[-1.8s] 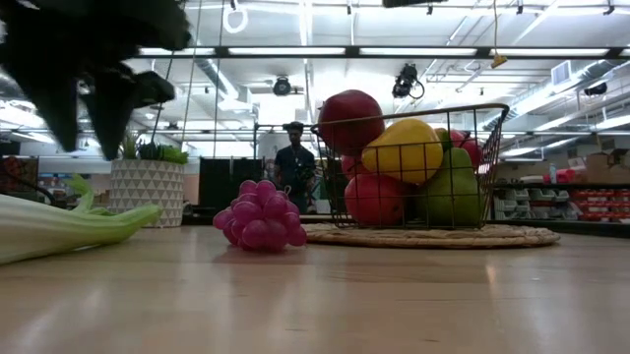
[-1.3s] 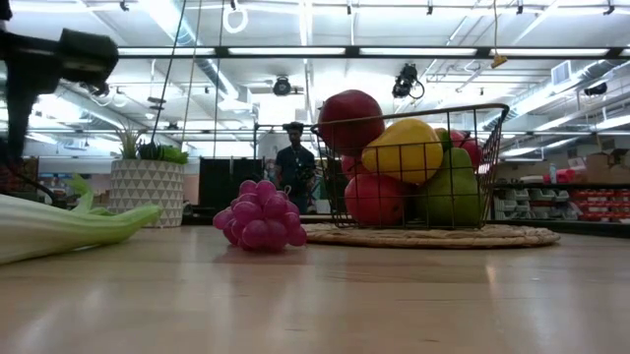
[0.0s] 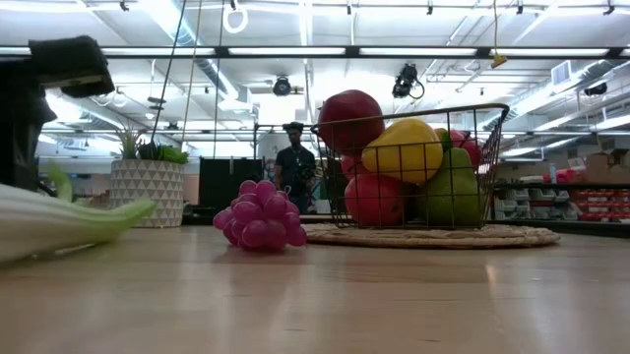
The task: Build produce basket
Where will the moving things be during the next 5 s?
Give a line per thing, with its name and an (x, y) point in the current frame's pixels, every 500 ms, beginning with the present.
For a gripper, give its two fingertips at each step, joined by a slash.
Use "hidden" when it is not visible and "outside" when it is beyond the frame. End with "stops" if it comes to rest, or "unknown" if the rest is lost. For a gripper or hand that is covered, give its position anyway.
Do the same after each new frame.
pale green celery bunch: (49, 220) (54, 138) (120, 60) (206, 49) (301, 24) (351, 41) (365, 82) (376, 98) (391, 99) (399, 101) (414, 97)
robot's left gripper: (18, 226)/outside (64, 142)/(14, 159) (172, 83)/(143, 106) (238, 80)/(216, 102) outside/(314, 4) (360, 25)/(360, 38) (370, 79)/(368, 88) (385, 101)/(383, 111) (395, 99)/(396, 108) (406, 97)/(398, 109) (415, 89)/(402, 102)

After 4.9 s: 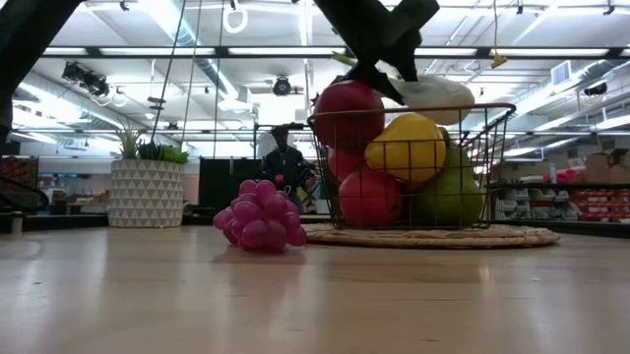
pale green celery bunch: (413, 95) (417, 105) (422, 117) (423, 120) stops
purple grape bunch: (260, 216) (260, 216) (260, 216) (260, 216) (260, 216) (260, 216) (260, 216) (260, 216) (258, 194) (255, 172) (251, 127)
robot's left gripper: (415, 89)/(403, 102) (418, 85)/(402, 103) (413, 74)/(395, 98) (381, 15)/(374, 25) outside (260, 108)/(229, 106) (270, 170)/(221, 186) (292, 192)/(226, 219) (295, 228)/(237, 250) (288, 221)/(250, 236) (277, 147)/(253, 145)

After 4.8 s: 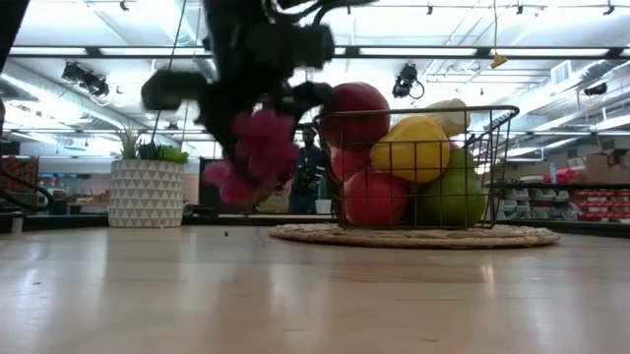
purple grape bunch: (254, 159) (247, 77) (260, 14) hidden hidden hidden (341, 19) (370, 46) (398, 74) (415, 91) (414, 92)
robot's left gripper: (281, 186)/(253, 192) (278, 97)/(256, 90) outside outside outside outside (379, 11)/(381, 7) (405, 67)/(394, 82) (409, 61)/(395, 83) (406, 4)/(396, 2) (334, 5)/outside

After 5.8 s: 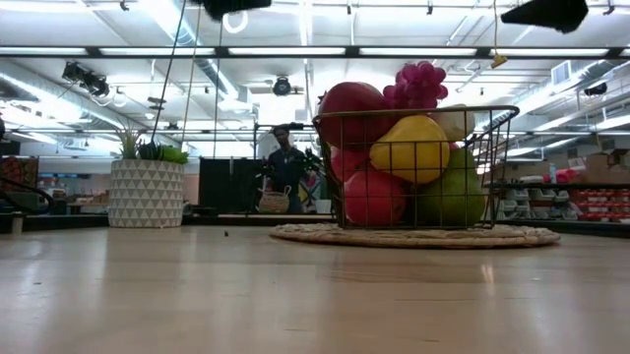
robot's left gripper: outside (237, 79)/(230, 71) (193, 59)/(187, 53) (181, 49)/(175, 42) (170, 36)/(164, 29) (155, 14)/(153, 12) stops
robot's right gripper: outside/(502, 17) (522, 12)/(505, 56) (524, 11)/(509, 57) outside/(510, 19) outside/(498, 38) (484, 52)/(483, 93) stops

